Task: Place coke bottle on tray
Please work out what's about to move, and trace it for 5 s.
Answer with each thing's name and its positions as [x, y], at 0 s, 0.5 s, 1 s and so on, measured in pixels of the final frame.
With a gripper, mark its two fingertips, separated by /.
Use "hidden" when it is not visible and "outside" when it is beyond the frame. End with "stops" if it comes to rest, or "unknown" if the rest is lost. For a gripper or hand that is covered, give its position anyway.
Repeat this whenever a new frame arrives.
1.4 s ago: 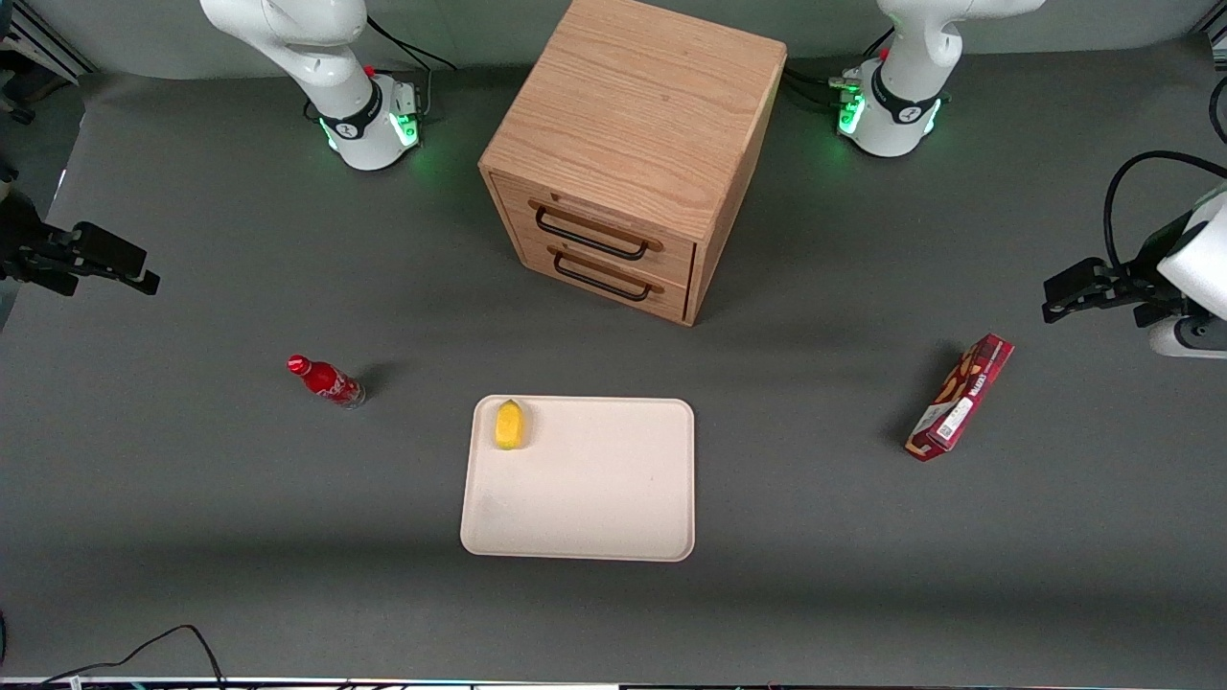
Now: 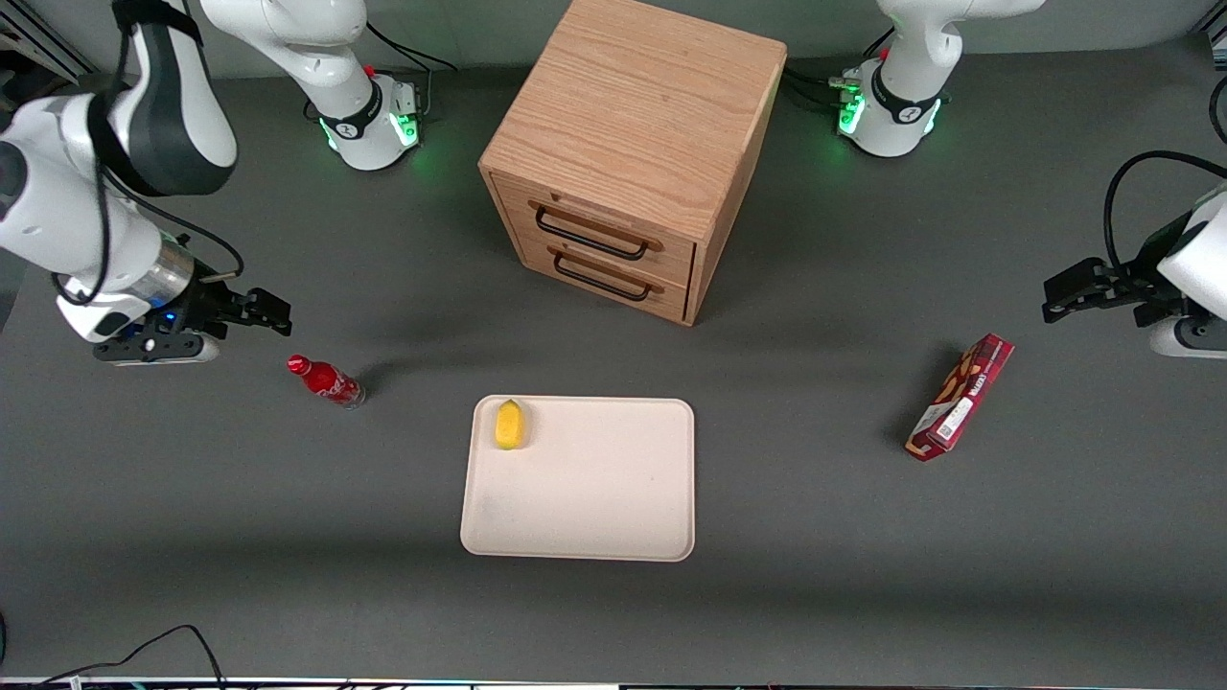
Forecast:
red coke bottle: [330, 383] [330, 383] [330, 383] [330, 383] [323, 378] [248, 337] [214, 320] [352, 346] [470, 400] [489, 466] [486, 496]
gripper: [229, 335]/[288, 332] [251, 362]/[305, 358] [278, 374]/[329, 368] [291, 371]/[326, 368] [297, 371]/[315, 369] [211, 330]/[233, 328] [137, 296]/[163, 294] [310, 330]/[334, 329] [456, 375]/[477, 374] [454, 471]/[474, 472] [460, 491]/[479, 491]

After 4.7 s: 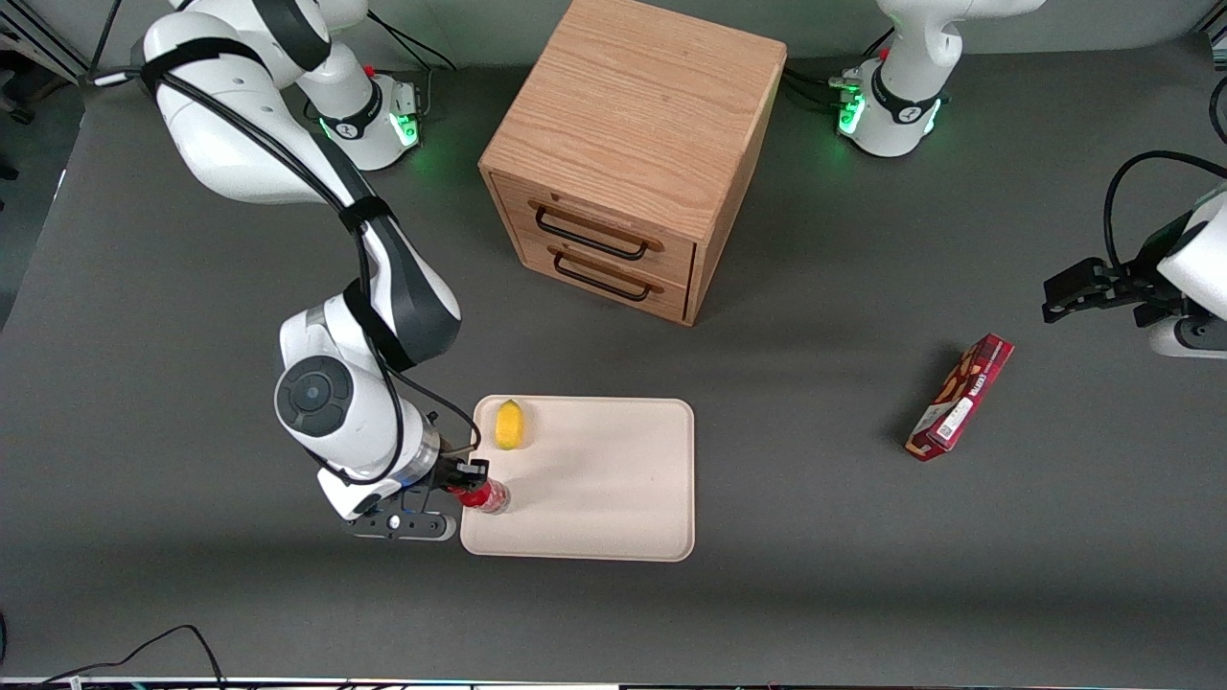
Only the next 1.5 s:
gripper: [454, 486]/[473, 487] [451, 493]/[487, 493] [375, 452]/[441, 456] [153, 306]/[225, 307]

